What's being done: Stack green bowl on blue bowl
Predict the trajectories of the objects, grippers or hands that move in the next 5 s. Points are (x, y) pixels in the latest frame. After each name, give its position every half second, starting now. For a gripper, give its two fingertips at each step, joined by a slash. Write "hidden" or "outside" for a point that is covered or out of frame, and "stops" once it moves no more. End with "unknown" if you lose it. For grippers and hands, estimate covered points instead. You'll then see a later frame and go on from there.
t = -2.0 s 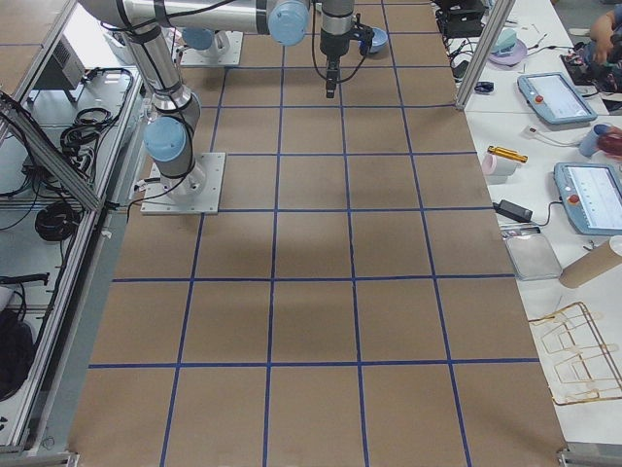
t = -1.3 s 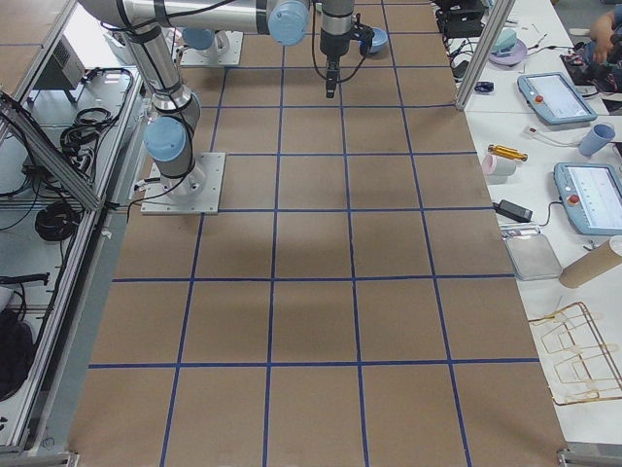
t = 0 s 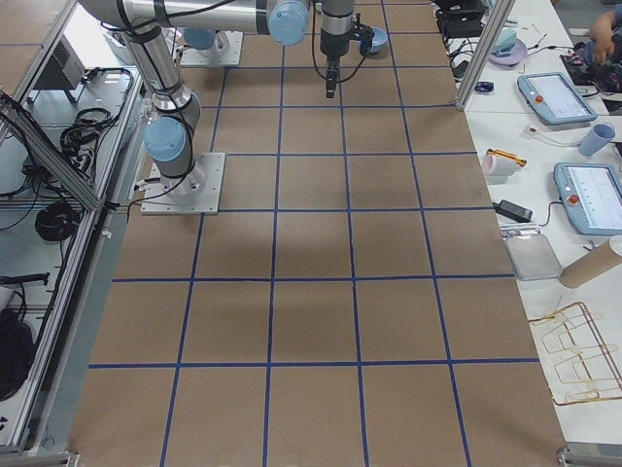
robot's left gripper: outside outside outside outside outside outside outside/(318, 3) outside/(317, 5) stops

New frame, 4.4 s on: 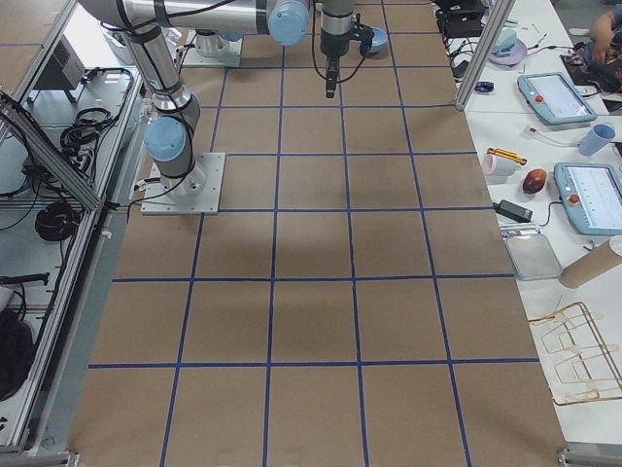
green bowl: hidden hidden hidden hidden hidden hidden (369, 1) (378, 9) (378, 16) (377, 23) (376, 27)
robot's left gripper: (319, 4)/(318, 7) (319, 5)/(319, 5) outside/(320, 0) outside outside outside outside (367, 11)/(367, 12) (367, 20)/(367, 20) (365, 25)/(365, 26) (365, 26)/(365, 27)

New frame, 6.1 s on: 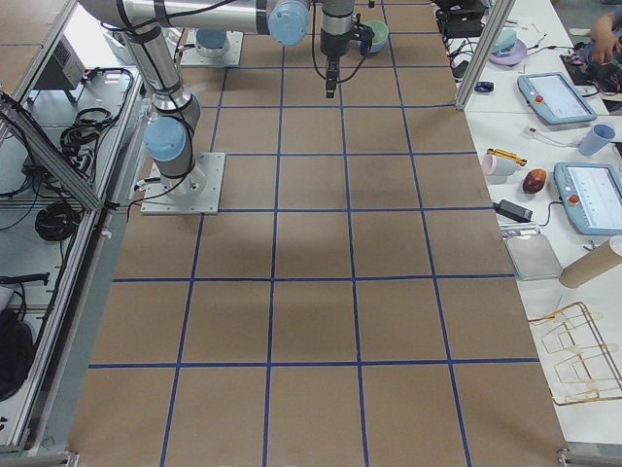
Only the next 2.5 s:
robot's left gripper: (359, 2)/(363, 9) outside outside outside outside outside

